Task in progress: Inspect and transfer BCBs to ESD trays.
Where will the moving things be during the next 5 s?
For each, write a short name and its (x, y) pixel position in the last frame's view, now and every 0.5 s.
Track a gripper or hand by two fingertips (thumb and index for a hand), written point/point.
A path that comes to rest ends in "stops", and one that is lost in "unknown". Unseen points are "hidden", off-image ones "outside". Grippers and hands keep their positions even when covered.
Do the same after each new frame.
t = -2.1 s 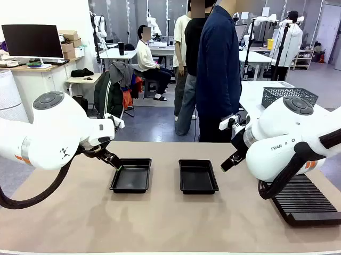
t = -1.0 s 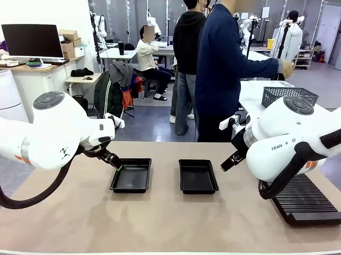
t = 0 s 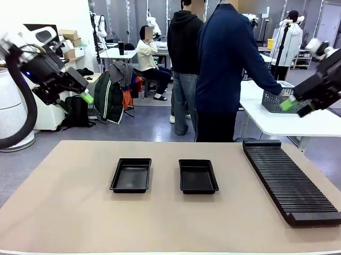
green circuit board: hidden hidden (271, 59) (270, 65) (274, 68) (278, 70) (279, 72) (278, 72) (277, 71) stops
hand on the left: (289, 96)/(287, 101) (294, 94)/(298, 95) (282, 68)/(286, 72) (274, 64)/(277, 67) (260, 77)/(262, 81) (252, 88)/(252, 91) (252, 87)/(253, 90) (259, 82)/(259, 86) (267, 76)/(267, 80) (274, 70)/(275, 74) (278, 69)/(279, 73)
hand on the right: outside outside (265, 57)/(268, 58) (265, 60)/(269, 62) (269, 66)/(276, 65) (272, 71)/(283, 67) (273, 73)/(284, 69) (271, 71)/(282, 68) (269, 69)/(278, 67) (267, 67)/(275, 66) (267, 67)/(274, 67)
robot's left gripper: (91, 103)/(70, 111) (74, 81)/(53, 95) (62, 57)/(40, 73) (59, 55)/(36, 71) (53, 61)/(27, 76) (54, 61)/(25, 73) (58, 57)/(29, 68) stops
robot's right gripper: (297, 115)/(282, 109) (333, 105)/(319, 93) outside outside stops

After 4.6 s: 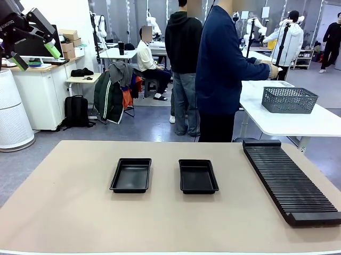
green circuit board: (275, 70) (275, 72) (274, 74) (276, 72) (280, 63) (278, 64) (279, 64) (276, 65) (266, 68) (247, 84) (253, 113)
hand on the left: (276, 69)/(277, 73) (278, 70)/(280, 74) (280, 71)/(283, 74) (282, 69)/(285, 73) (281, 62)/(281, 69) (280, 66)/(279, 70) (280, 66)/(279, 70) (280, 64)/(278, 69) (269, 66)/(269, 72) (244, 83)/(243, 91) (212, 108)/(208, 118)
hand on the right: (267, 66)/(274, 65) (267, 68)/(274, 67) (267, 69)/(273, 69) (267, 70)/(273, 71) outside outside outside outside outside (249, 81)/(253, 84) (256, 108)/(258, 111)

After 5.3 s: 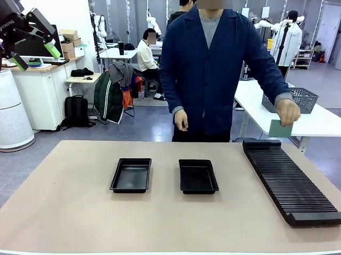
green circuit board: (281, 129) (279, 160) (280, 164) stops
hand on the left: (187, 126)/(185, 131) (181, 130)/(178, 133) (181, 131)/(178, 134) (164, 137)/(160, 140) (177, 143)/(172, 148) (194, 141)/(192, 147) (217, 134)/(215, 140) (224, 129)/(222, 134) (231, 129)/(229, 134) (234, 131)/(232, 136) (235, 133)/(233, 138)
hand on the right: (282, 121)/(284, 126) (283, 152)/(281, 157) (285, 159)/(283, 164) (278, 121)/(288, 126) (235, 115)/(237, 119) (231, 114)/(230, 118) outside outside outside outside outside
robot's right gripper: outside outside outside outside outside outside outside (334, 86)/(324, 99) (305, 104)/(306, 122) (290, 119)/(296, 138) (282, 137)/(289, 155)

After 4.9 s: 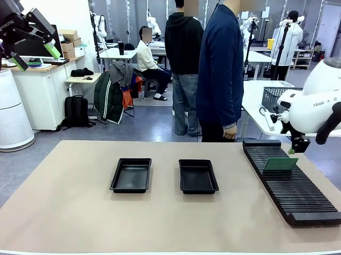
hand on the left: (235, 134)/(233, 139) (235, 131)/(233, 135) (232, 128)/(231, 132) (233, 127)/(231, 132) (233, 127)/(232, 131) (233, 127)/(231, 131) (233, 128)/(231, 132) stops
robot's right gripper: (284, 133)/(291, 152) (282, 147)/(290, 165) (283, 150)/(291, 168) (281, 149)/(288, 166) (280, 149)/(288, 166) (280, 152)/(288, 167) (281, 154)/(287, 166) (282, 156)/(287, 167) (281, 157)/(286, 166) stops

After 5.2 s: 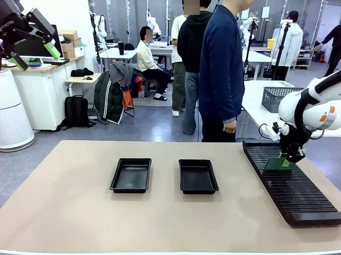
green circuit board: (281, 164) (280, 163) (280, 163) (280, 163) (280, 163) (283, 158) (300, 132) (308, 121) (316, 109) (316, 101) (286, 105)
robot's right gripper: (281, 160)/(285, 165) (282, 161)/(285, 165) (283, 162)/(284, 164) (284, 163)/(285, 163) (284, 162)/(285, 163) (288, 157)/(288, 158) (306, 130)/(306, 130) (325, 104)/(326, 104) (329, 101)/(329, 101) (328, 101)/(329, 101) (319, 104)/(320, 104)

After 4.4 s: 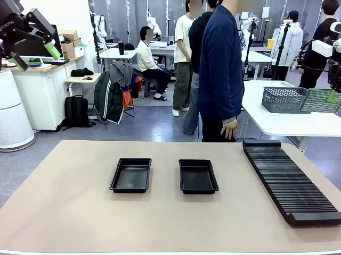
green circuit board: (322, 100) (292, 105) (262, 109) (218, 117) (172, 126) (147, 139) (138, 150) (130, 160) (127, 169) (126, 174) (126, 174)
robot's right gripper: (328, 101)/(328, 101) (325, 102)/(325, 103) (278, 111)/(278, 111) (210, 118)/(210, 117) (171, 129)/(171, 129) (145, 141)/(145, 140) (131, 151)/(131, 150) (127, 161)/(127, 160) (128, 167)/(127, 167) (128, 171)/(128, 171) (128, 171)/(127, 171)

